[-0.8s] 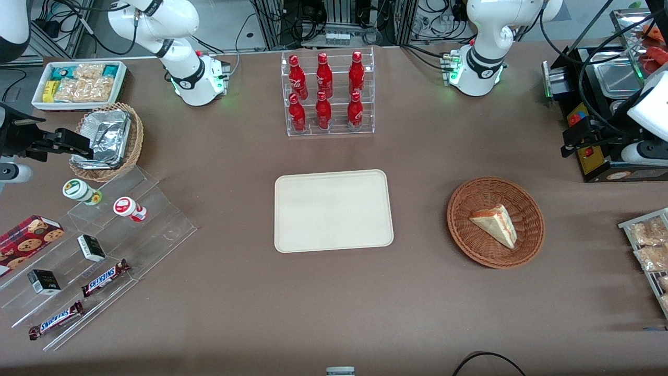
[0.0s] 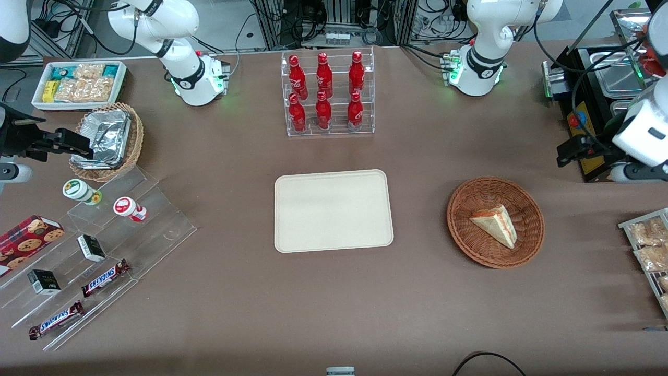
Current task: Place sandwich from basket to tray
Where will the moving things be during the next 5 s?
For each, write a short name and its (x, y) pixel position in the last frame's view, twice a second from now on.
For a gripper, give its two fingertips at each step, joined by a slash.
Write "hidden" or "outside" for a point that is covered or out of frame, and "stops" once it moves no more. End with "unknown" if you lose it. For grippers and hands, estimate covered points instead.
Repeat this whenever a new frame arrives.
triangular sandwich: (497, 225) (497, 225) (497, 225) (497, 225) (497, 225) (497, 225) (497, 225) (500, 227) (494, 227) (448, 219) (379, 208)
gripper: (560, 163)/(603, 161) (541, 190)/(575, 180) (527, 206)/(552, 189) (516, 212)/(538, 194) (500, 218)/(521, 200) (494, 217)/(514, 199) (488, 224)/(508, 206) (493, 225)/(503, 215) (500, 222)/(506, 218) (447, 208)/(452, 207) (372, 188)/(377, 188)

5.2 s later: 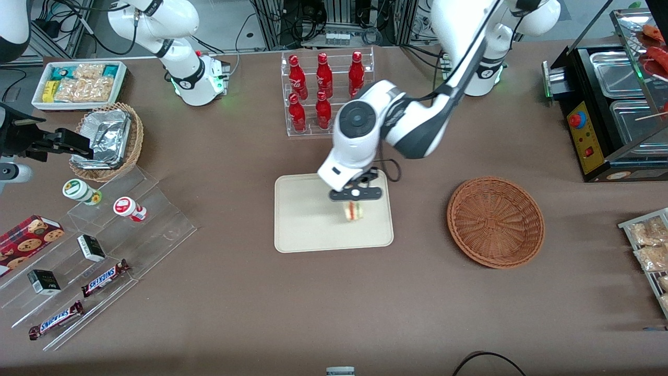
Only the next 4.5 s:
triangular sandwich: (353, 203) (329, 194) (328, 199) stops
gripper: (351, 186)/(356, 185) (325, 179)/(330, 180) (325, 188)/(329, 188) (328, 191)/(332, 191) (315, 192)/(337, 193) (337, 188)/(371, 184) (422, 181)/(459, 169) (497, 178)/(536, 168) (551, 155)/(592, 152) (548, 152)/(591, 152)

